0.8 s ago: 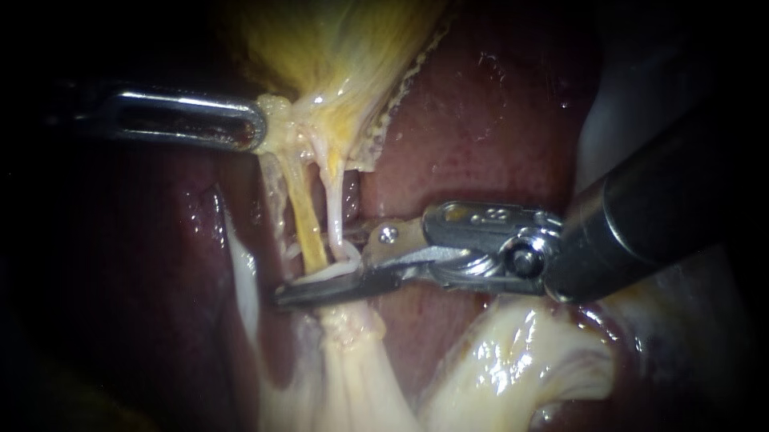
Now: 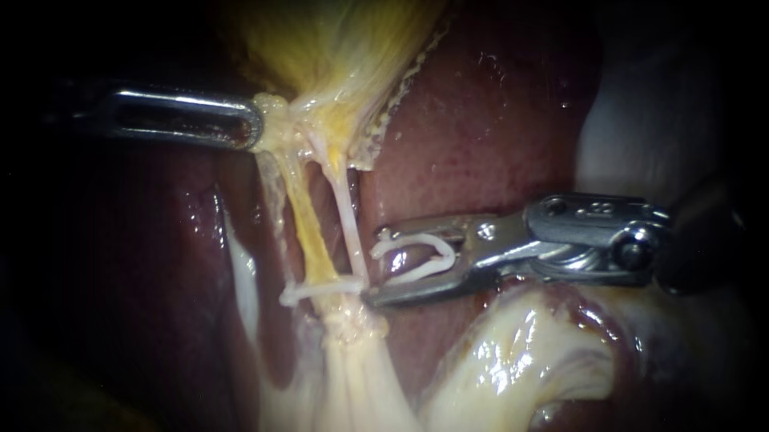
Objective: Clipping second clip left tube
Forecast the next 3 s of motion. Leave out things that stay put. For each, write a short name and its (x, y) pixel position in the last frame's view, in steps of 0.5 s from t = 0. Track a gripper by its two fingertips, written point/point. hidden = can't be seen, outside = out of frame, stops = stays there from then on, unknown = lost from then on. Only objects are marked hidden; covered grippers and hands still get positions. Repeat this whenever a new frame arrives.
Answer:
white surgical clip: (415, 257) (407, 255) (376, 261) (359, 261) (328, 272) (300, 298) (299, 295)
yellow tube: (308, 229) (308, 229) (308, 229) (308, 228) (304, 231) (296, 241) (297, 239)
right gripper: (376, 234)/(364, 296) (367, 227)/(357, 298) (339, 235)/(325, 305) (323, 240)/(308, 304) (289, 256)/(278, 316) (259, 284)/(255, 339) (255, 293)/(252, 318)

